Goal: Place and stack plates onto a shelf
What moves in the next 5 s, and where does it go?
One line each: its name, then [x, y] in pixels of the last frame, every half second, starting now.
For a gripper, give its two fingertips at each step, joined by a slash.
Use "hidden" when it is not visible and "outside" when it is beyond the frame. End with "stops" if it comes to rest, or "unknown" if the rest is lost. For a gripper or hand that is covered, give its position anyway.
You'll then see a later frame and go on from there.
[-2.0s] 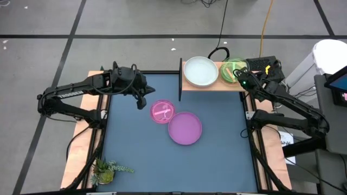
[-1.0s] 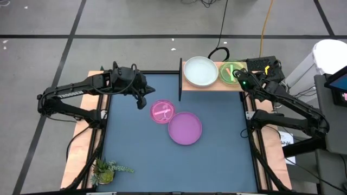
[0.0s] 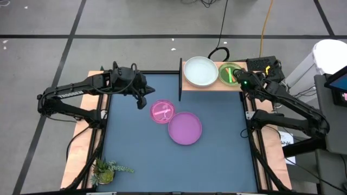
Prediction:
purple plate: [185, 128] [185, 128] [185, 128] [185, 128] [185, 128] [185, 128] [185, 128] [183, 128] [182, 128] [181, 126] [180, 123]
robot's left gripper: [155, 90]/[155, 90] [154, 91]/[154, 91] [152, 93]/[152, 93] [151, 100]/[151, 101] [151, 104]/[151, 104] [151, 112]/[151, 112] [153, 120]/[155, 122] [161, 125]/[163, 127] [163, 120]/[166, 122] [160, 118]/[163, 119] [162, 117]/[169, 120]
robot's right gripper: [238, 78]/[240, 82] [225, 83]/[228, 87] [214, 91]/[217, 94] [201, 107]/[204, 109] [199, 120]/[203, 121] [199, 131]/[203, 131] [202, 131]/[206, 132] [198, 126]/[202, 127] [194, 129]/[197, 130] [195, 130]/[195, 130] [194, 124]/[194, 124]

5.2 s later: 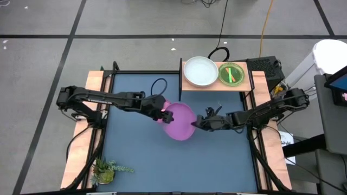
purple plate: [179, 121] [179, 120] [179, 120] [180, 119] [182, 116] [185, 108] [187, 101] [187, 86] [183, 63] [190, 56] [196, 49]
robot's left gripper: [166, 117]/[174, 120] [166, 113]/[174, 114] [165, 113]/[170, 113] [166, 112]/[168, 112] [168, 111]/[169, 112] [171, 106]/[172, 106] [175, 93]/[175, 93] [173, 83]/[174, 83] [170, 64]/[170, 64] [168, 43]/[168, 43] [182, 36]/[182, 36]
robot's right gripper: [191, 124]/[191, 124] [191, 123]/[191, 123] [192, 122]/[192, 122] [191, 122]/[192, 122] [192, 117]/[195, 119] [198, 111]/[199, 114] [205, 104]/[203, 106] [205, 103]/[203, 105] stops

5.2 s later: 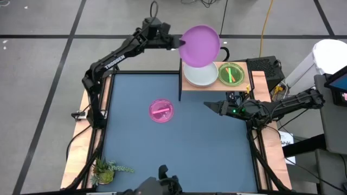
purple plate: [199, 46] [192, 54] [186, 63] [185, 63] [191, 57] [200, 61] [203, 66] [202, 68] [201, 69] stops
robot's left gripper: [184, 42]/[185, 42] [174, 53]/[175, 53] [173, 55]/[174, 55] [172, 56]/[173, 56] [176, 52]/[176, 52] [188, 53]/[188, 53] [190, 59]/[191, 59] [188, 60]/[189, 60] [188, 63]/[189, 63] [187, 63]/[190, 63] [184, 61]/[188, 61]

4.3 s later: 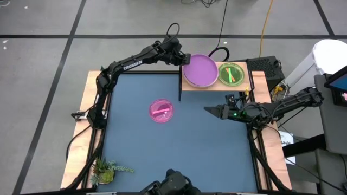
robot's left gripper: [187, 63]/[189, 63] [186, 61]/[189, 62] [182, 57]/[186, 58] [185, 58]/[186, 58] [187, 61]/[187, 61] [184, 63]/[184, 63] [179, 62]/[179, 62] [170, 75]/[170, 75] [159, 91]/[159, 91] [147, 103]/[150, 104] [147, 105]/[150, 106]
robot's right gripper: [205, 108]/[204, 108] [205, 108]/[204, 108] [205, 108]/[204, 108] [205, 107]/[204, 107] [205, 107]/[204, 107] [205, 107]/[204, 107] [205, 103]/[207, 103] [205, 101]/[208, 101] [205, 101]/[208, 101] [204, 103]/[207, 104] [204, 104]/[206, 104]

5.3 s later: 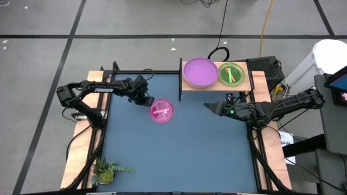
pink translucent plate: [161, 111] [161, 110] [161, 109] [161, 109] [163, 110] [164, 110] [166, 104] [169, 98] [170, 95] stops
robot's left gripper: [147, 105]/[150, 106] [147, 106]/[150, 107] [149, 106]/[151, 107] [148, 105]/[151, 106] [150, 107]/[150, 107] [153, 106]/[153, 106] [154, 100]/[154, 100] [158, 96]/[158, 96] stops
robot's right gripper: [204, 104]/[206, 104] [204, 104]/[206, 104] [204, 105]/[206, 105] [204, 105]/[206, 105] [204, 105]/[206, 105] [204, 105]/[206, 105] [202, 105]/[204, 106] [190, 102]/[192, 103] [187, 97]/[190, 98] [180, 99]/[183, 100] [180, 95]/[182, 96]

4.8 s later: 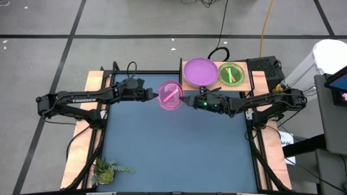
pink translucent plate: [170, 95] [171, 95] [172, 96] [172, 99] [172, 115] [172, 119] stops
robot's left gripper: [158, 95]/[158, 95] [159, 95]/[159, 95] [160, 95]/[160, 95] [160, 96]/[160, 96] [159, 97]/[160, 97] [149, 108]/[151, 109] [150, 112]/[152, 113] stops
robot's right gripper: [179, 97]/[182, 98] [180, 95]/[182, 96] [180, 95]/[182, 95] [181, 95]/[182, 95] [181, 96]/[182, 96] [185, 111]/[187, 111] [183, 122]/[186, 123] [183, 119]/[187, 120] [181, 121]/[184, 121] [183, 120]/[183, 121] [184, 118]/[184, 118]

